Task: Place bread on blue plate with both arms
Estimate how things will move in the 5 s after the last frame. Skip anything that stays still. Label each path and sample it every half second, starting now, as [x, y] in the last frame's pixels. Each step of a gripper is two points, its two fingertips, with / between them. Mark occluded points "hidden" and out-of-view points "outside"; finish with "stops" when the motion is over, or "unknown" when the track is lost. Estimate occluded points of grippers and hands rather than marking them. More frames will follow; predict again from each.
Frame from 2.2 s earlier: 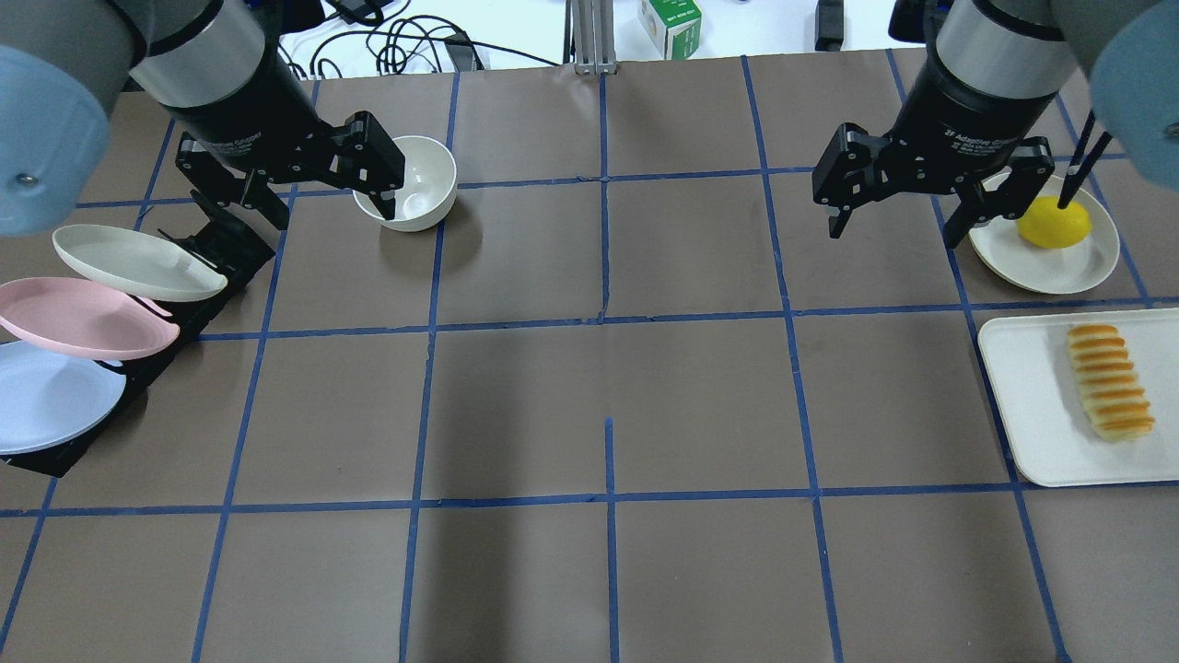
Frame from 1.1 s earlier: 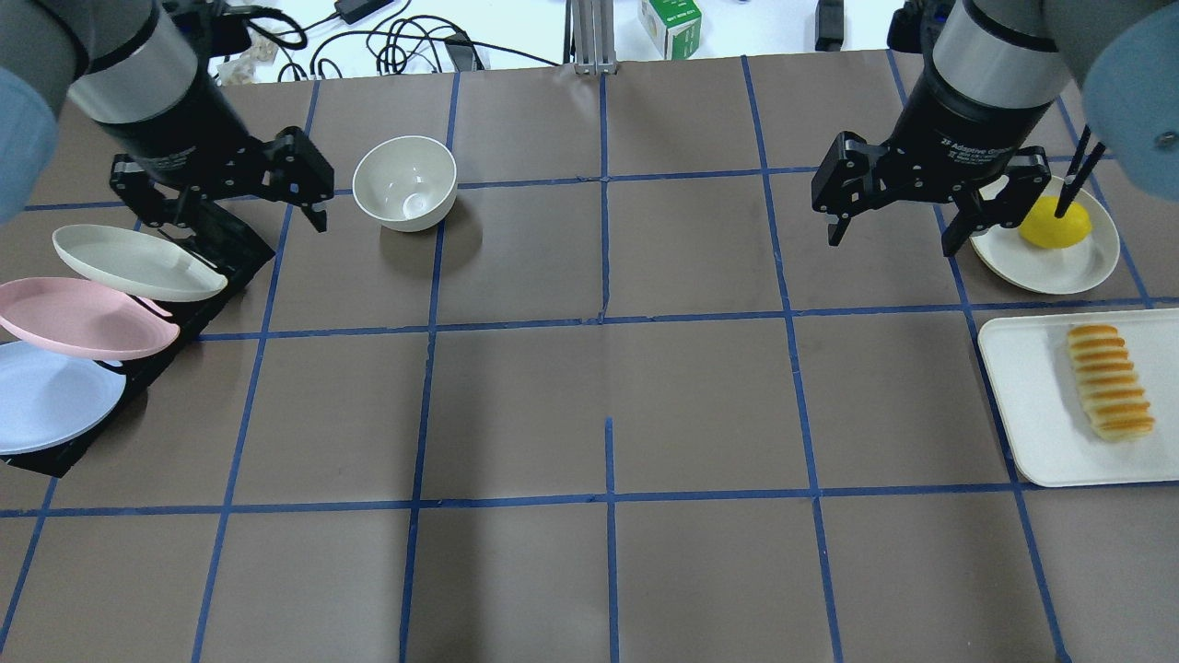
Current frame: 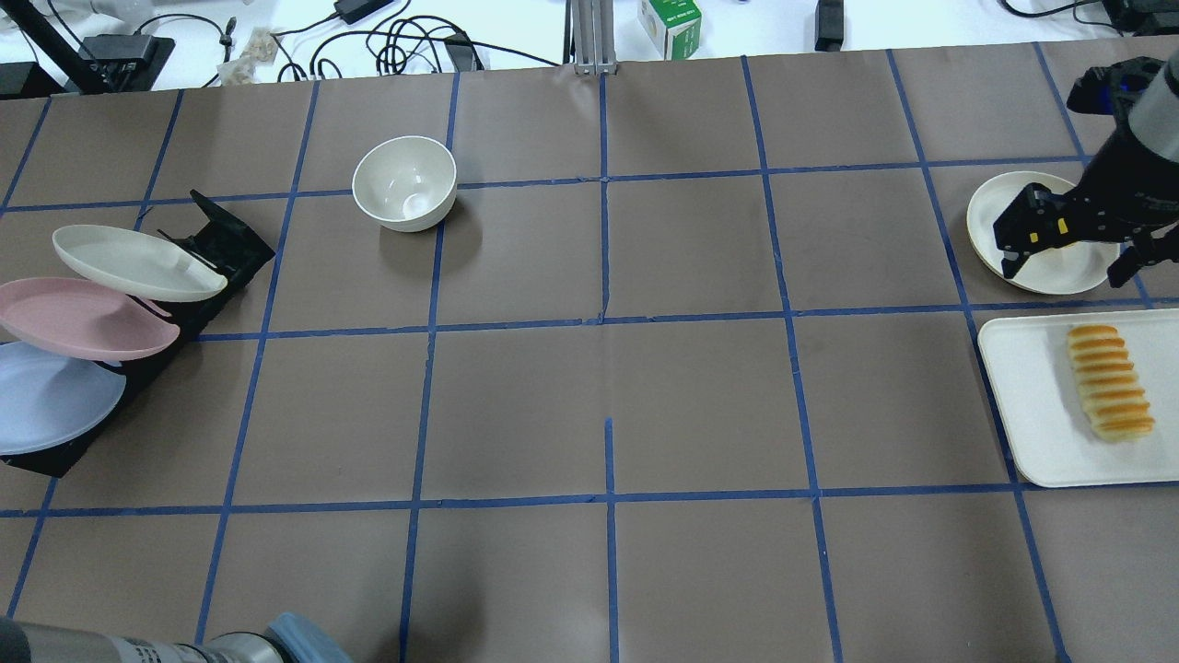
ridged bread loaf: [1109, 381] [1109, 381] [1109, 381] [1109, 381] [1109, 381] [1109, 381] [1112, 385] [1121, 359] [1131, 330] [1126, 297] [1104, 268]
robot's right gripper: [1005, 272]/[1103, 282] [1072, 305]/[1162, 305] [1101, 326]/outside [1095, 340]/[1172, 337] [1077, 362]/[1149, 362] [1065, 373]/[1134, 374] [1078, 379]/[1118, 379] [1123, 357]/[1141, 356] [1131, 323]/[1142, 322] [1103, 278]/[1115, 277] [1084, 252]/[1096, 251]

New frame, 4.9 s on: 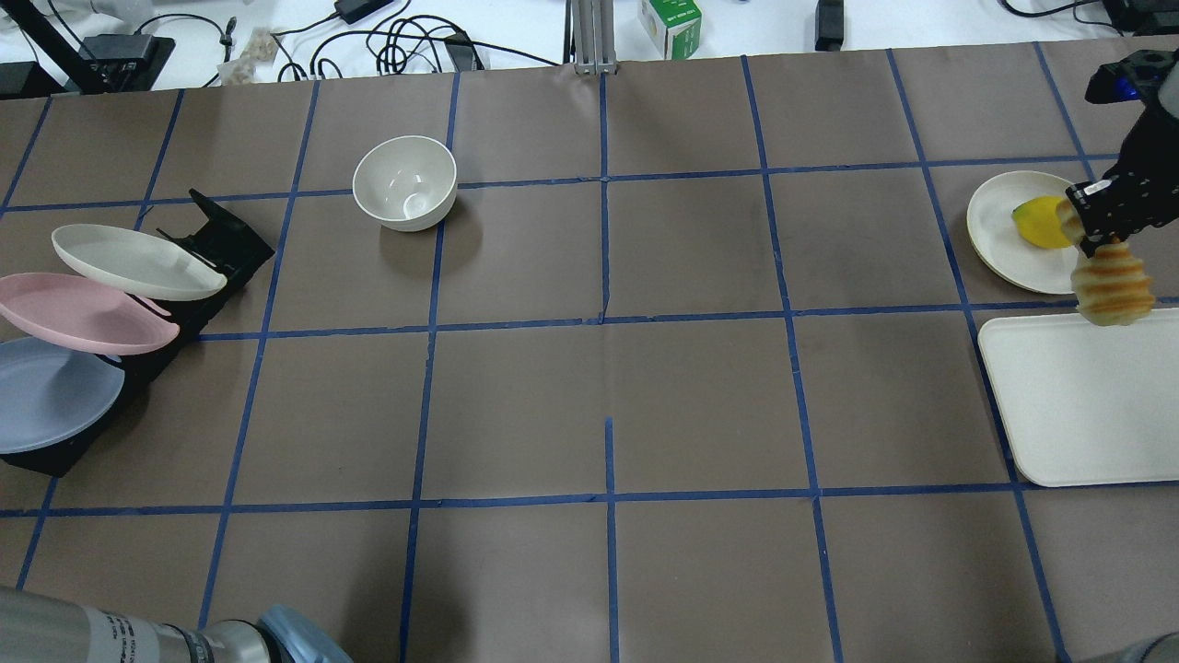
ridged bread loaf: [1105, 269] [1099, 267] [1094, 269] [1093, 267] [1091, 266] [1053, 258] [1007, 250] [988, 249] [956, 253] [882, 265] [839, 278]
blue plate: [37, 394] [37, 394] [36, 394] [24, 401] [13, 408] [6, 428] [69, 421] [240, 367] [441, 326] [569, 321] [598, 342]
robot's left gripper: outside outside outside outside outside outside outside [151, 385]/[151, 385] [373, 337]/[373, 337] [498, 341]/[498, 341] [532, 361]/[532, 361]
robot's right gripper: [1088, 254]/[1100, 253] [1081, 252]/[1093, 251] [1076, 255]/[1088, 254] [1077, 254]/[1089, 253] [1080, 255]/[1092, 254] [1040, 243]/[1051, 243] [984, 228]/[996, 228] [979, 230]/[990, 230] [947, 232]/[958, 232] [867, 245]/[877, 244] [827, 256]/[838, 255]

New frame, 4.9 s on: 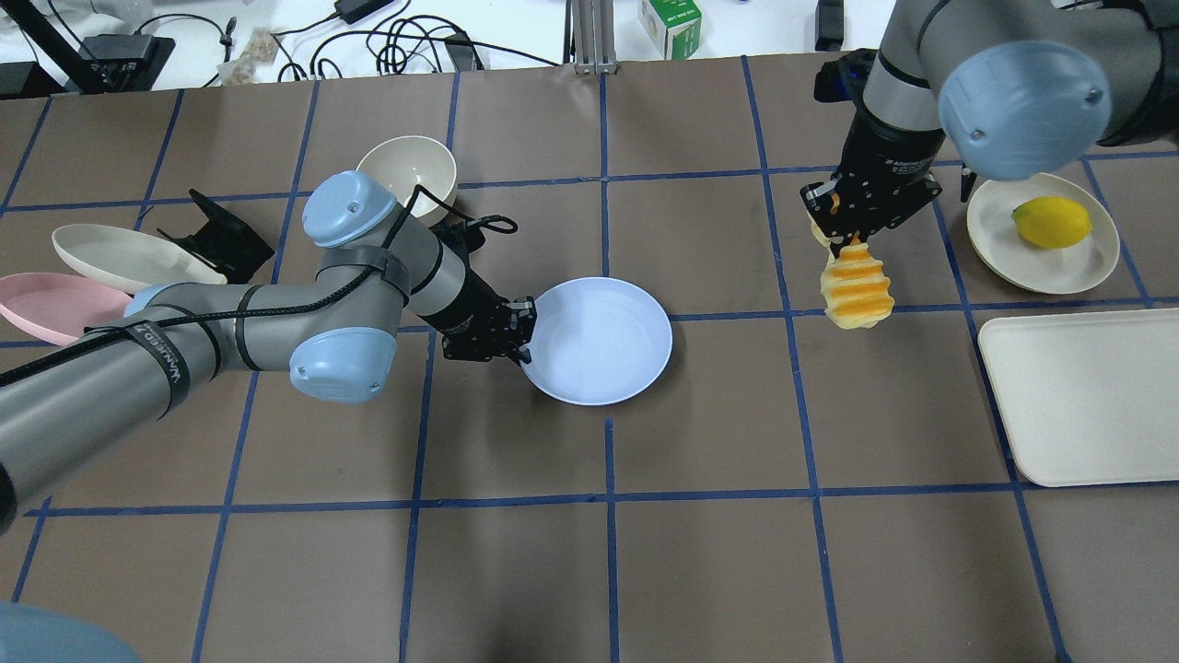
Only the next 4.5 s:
ridged bread loaf: [853, 276] [802, 283] [725, 300] [665, 318] [625, 336] [599, 355] [604, 348] stops
robot's left gripper: [526, 360]/[526, 360] [539, 362]/[539, 362] [464, 323]/[514, 306] [348, 254]/[428, 243] [287, 221]/[378, 221] [274, 221]/[368, 221] stops
robot's right gripper: [836, 255]/[847, 254] [790, 262]/[800, 261] [720, 276]/[730, 277] [642, 295]/[652, 295] [609, 311]/[618, 311] [592, 333]/[602, 333] [567, 333]/[626, 331] [607, 288]/[676, 287] [732, 222]/[812, 233] [797, 217]/[892, 225]

